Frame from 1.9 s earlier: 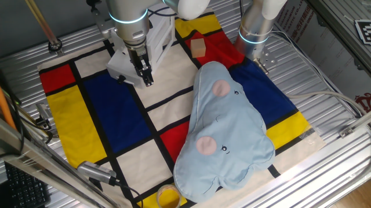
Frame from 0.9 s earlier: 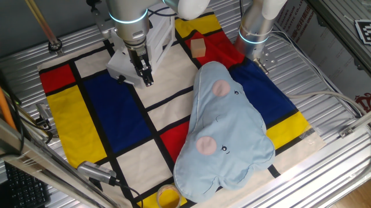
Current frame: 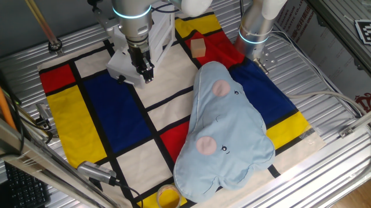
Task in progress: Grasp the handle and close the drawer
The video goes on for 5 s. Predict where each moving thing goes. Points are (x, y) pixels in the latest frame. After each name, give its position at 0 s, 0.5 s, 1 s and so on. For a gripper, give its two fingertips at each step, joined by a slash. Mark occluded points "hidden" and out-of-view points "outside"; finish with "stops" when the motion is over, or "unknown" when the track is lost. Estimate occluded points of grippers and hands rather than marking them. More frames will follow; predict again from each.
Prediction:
gripper: (148, 82)/(139, 72) (144, 79)/(143, 77) (143, 78)/(143, 78) (144, 78)/(144, 78) (144, 77)/(144, 77) (144, 77)/(144, 77) (144, 78)/(144, 78) (143, 78)/(143, 78) (134, 80)/(134, 80) (123, 85)/(123, 85) (119, 84)/(119, 84)

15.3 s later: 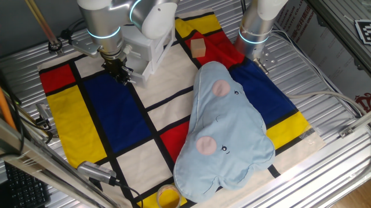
white plastic drawer: (137, 58) (137, 58) (138, 57) (139, 56) (140, 54) (141, 54) (142, 53) (143, 53) stops
gripper: (124, 85)/(120, 83) (125, 84)/(121, 83) (127, 83)/(122, 81) (128, 81)/(123, 80) (128, 80)/(124, 79) (129, 79)/(125, 78) (129, 79)/(125, 78) (131, 78)/(127, 76) stops

